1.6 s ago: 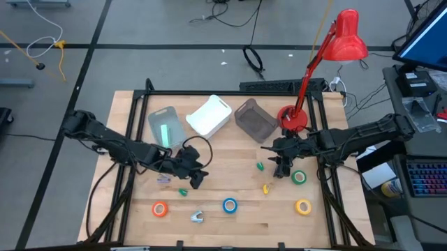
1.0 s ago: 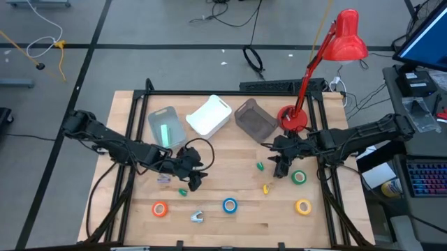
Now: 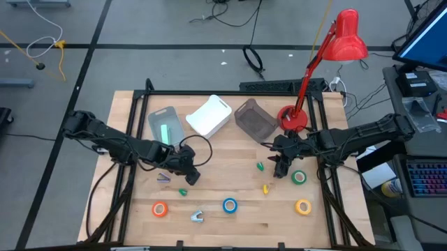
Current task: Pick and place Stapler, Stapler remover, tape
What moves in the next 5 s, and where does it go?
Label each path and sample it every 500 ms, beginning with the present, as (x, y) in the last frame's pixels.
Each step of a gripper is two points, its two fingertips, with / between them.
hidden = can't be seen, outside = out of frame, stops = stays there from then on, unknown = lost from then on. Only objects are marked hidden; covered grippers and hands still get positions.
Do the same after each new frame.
robot's left gripper: (192, 169)/(198, 175) (191, 172)/(198, 177) (191, 175)/(199, 180) (189, 174)/(197, 179) (193, 177)/(194, 178) (200, 174)/(202, 175) (183, 136)/(186, 137) (169, 121)/(172, 122) (172, 131)/(174, 132) (170, 133)/(173, 133) (175, 133)/(178, 134)

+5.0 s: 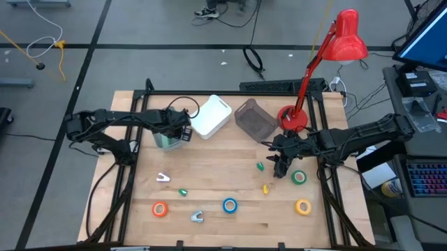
robot's left gripper: (175, 133)/(178, 134) (173, 134)/(176, 135) (172, 134)/(176, 135) (171, 134)/(178, 137) (173, 131)/(180, 133) (176, 135)/(183, 138) (187, 147)/(191, 151) (193, 157)/(196, 162) (194, 156)/(197, 162) (188, 148)/(189, 156) (183, 152)/(182, 159)
robot's right gripper: (267, 157)/(269, 150) (267, 157)/(269, 150) (267, 157)/(269, 150) (267, 157)/(269, 150) (267, 157)/(269, 150) (267, 157)/(269, 151) (266, 157)/(268, 150) (266, 157)/(268, 150) (264, 157)/(266, 150) (263, 163)/(264, 156) (264, 170)/(265, 163)

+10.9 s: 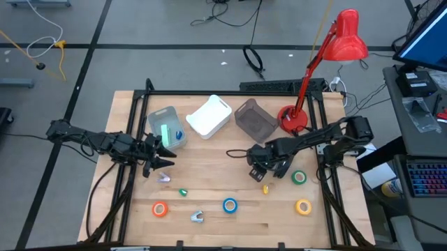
small green stapler: hidden hidden hidden hidden hidden hidden (243, 160) (235, 151) (230, 146) (228, 144) (227, 144)
robot's left gripper: (177, 157)/(175, 164) (177, 157)/(175, 164) (177, 157)/(175, 164) (177, 157)/(175, 164) (177, 157)/(175, 164) (177, 151)/(175, 158) (176, 142)/(175, 148) (181, 139)/(179, 145) (194, 141)/(194, 147) (216, 147)/(216, 153) (224, 145)/(224, 151)
robot's right gripper: (258, 170)/(262, 164) (258, 171)/(262, 165) (258, 170)/(262, 165) (259, 169)/(262, 166) (261, 170)/(263, 168) (260, 169)/(261, 167) (243, 165)/(244, 163) (233, 156)/(235, 155) (229, 150)/(230, 149) (228, 149)/(229, 148) (226, 150)/(227, 148)

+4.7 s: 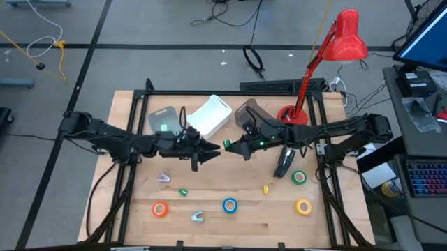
robot's left gripper: (221, 148)/(221, 154) (224, 144)/(224, 149) (224, 140)/(224, 145) (225, 140)/(225, 145) (228, 139)/(228, 145) (228, 135)/(227, 141) (228, 139)/(227, 144) (228, 140)/(227, 145) (228, 137)/(227, 142) stops

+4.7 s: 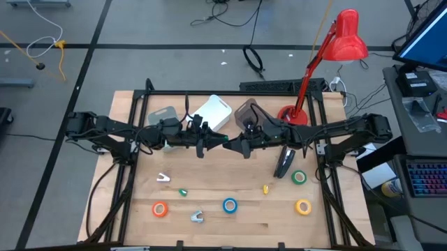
robot's left gripper: (228, 139)/(228, 141) (228, 139)/(227, 141) (228, 139)/(227, 141) (226, 133)/(227, 135) (209, 126)/(211, 127) (192, 115)/(193, 116) (171, 114)/(173, 114) (171, 116)/(173, 116) (170, 115)/(173, 115) stops
robot's right gripper: (223, 143)/(224, 142) (223, 145)/(224, 143) (224, 152)/(225, 148) (234, 163)/(235, 159) (254, 150)/(256, 145) (270, 142)/(272, 136) (271, 140)/(273, 134) stops

